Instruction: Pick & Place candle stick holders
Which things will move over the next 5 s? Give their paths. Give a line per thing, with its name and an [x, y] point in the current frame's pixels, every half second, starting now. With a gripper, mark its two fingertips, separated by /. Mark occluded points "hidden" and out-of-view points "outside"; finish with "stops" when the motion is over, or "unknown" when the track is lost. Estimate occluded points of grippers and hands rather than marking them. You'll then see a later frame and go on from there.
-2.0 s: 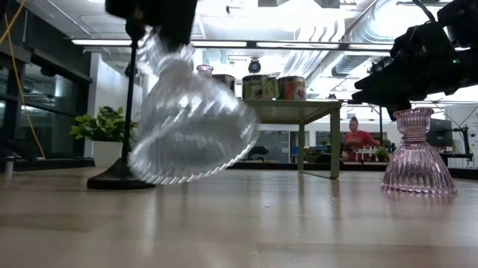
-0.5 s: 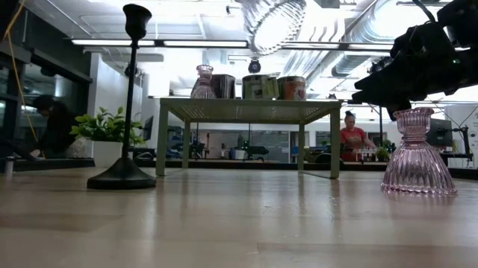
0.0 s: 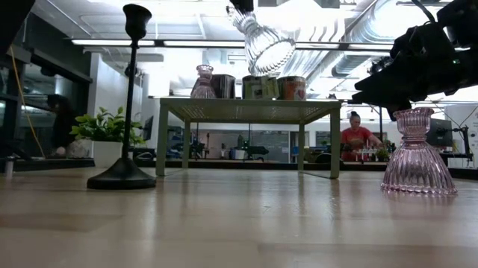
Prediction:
clear ribbed glass candle holder: [262, 44] [252, 55] [245, 63] [243, 63] [242, 78] [243, 83] [242, 86] stops
robot's left gripper: [250, 18]/[250, 17] [240, 32]/[241, 32] [236, 44]/[237, 44] [239, 44]/[238, 44] [244, 59]/[243, 59] [242, 66]/[241, 66] [241, 75]/[241, 75] [242, 75]/[241, 76] [243, 73]/[240, 75] [238, 43]/[236, 44] outside

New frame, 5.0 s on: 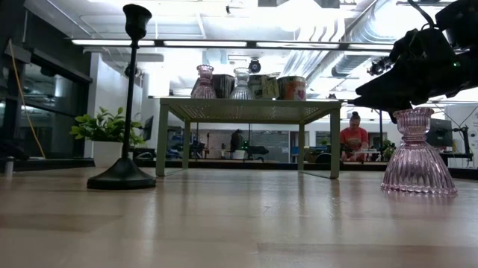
robot's left gripper: outside outside outside [154, 12]/[155, 1] [124, 54]/[123, 46] [117, 49]/[117, 35] outside outside outside outside outside

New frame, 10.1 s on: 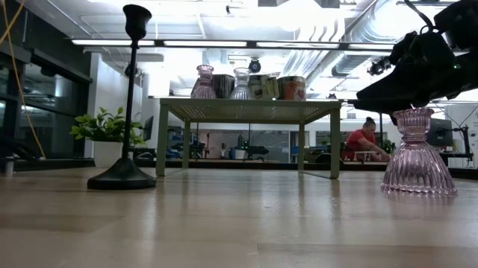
black metal candlestick: hidden hidden hidden hidden hidden hidden hidden hidden hidden [21, 21] [88, 1]

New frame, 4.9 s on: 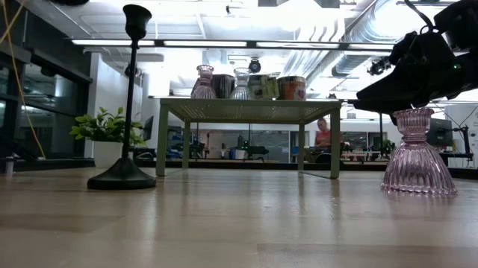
black metal candlestick: [70, 1] [157, 1] [196, 7] [212, 27] [229, 46] [235, 59] [226, 60] stops
robot's left gripper: outside outside outside outside [243, 7]/[243, 6] [247, 20]/[247, 20] [241, 27]/[241, 27] [239, 28]/[239, 27] [239, 33]/[239, 31] [232, 40]/[234, 37] [226, 44]/[228, 38]

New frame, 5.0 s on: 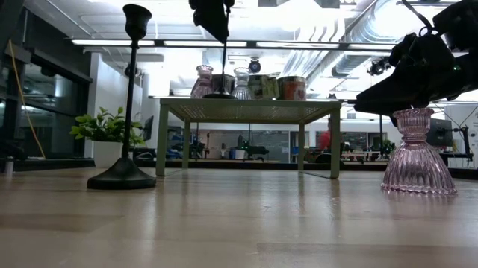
robot's left gripper: [226, 44]/[228, 38] [223, 35]/[225, 29] [214, 31]/[216, 26] [176, 13]/[178, 6] [153, 10]/[154, 1] [125, 46]/[117, 29] [104, 82]/[95, 65] [104, 90]/[96, 74] [133, 65]/[126, 50] [125, 58]/[116, 43] [123, 53]/[113, 39]
robot's right gripper: [356, 99]/[353, 107] [356, 99]/[353, 107] [356, 99]/[353, 107] [356, 99]/[353, 107] [356, 99]/[353, 107] [356, 99]/[353, 107] [356, 99]/[353, 107] [356, 99]/[353, 107] [359, 83]/[355, 96] [379, 68]/[378, 83] [415, 61]/[413, 78]

